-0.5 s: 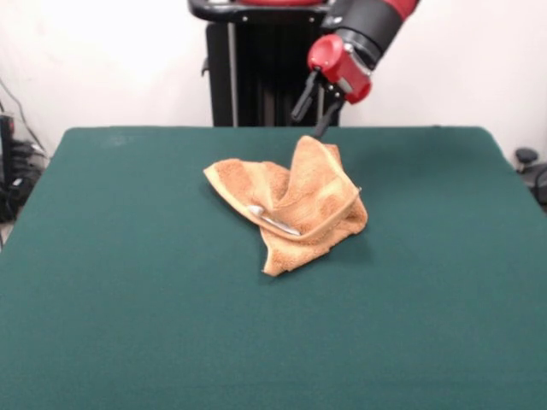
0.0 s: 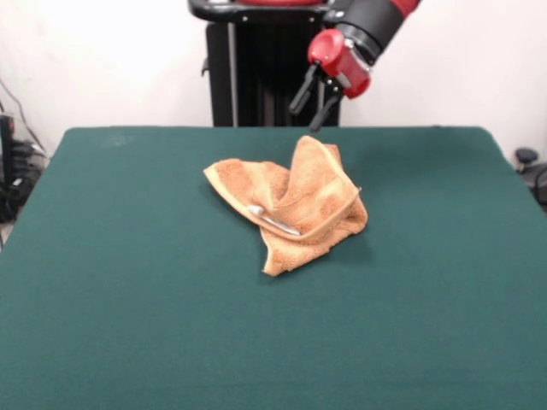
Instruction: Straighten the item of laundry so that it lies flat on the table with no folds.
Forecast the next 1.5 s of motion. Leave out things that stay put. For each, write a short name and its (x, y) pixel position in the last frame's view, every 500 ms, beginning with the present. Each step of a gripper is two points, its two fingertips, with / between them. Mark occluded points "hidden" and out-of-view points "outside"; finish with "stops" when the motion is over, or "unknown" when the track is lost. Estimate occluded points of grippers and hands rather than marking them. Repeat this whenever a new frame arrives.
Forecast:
gripper: (313, 129)/(299, 115) (306, 124)/(292, 112) (320, 126)/(305, 114) (346, 131)/(330, 117)

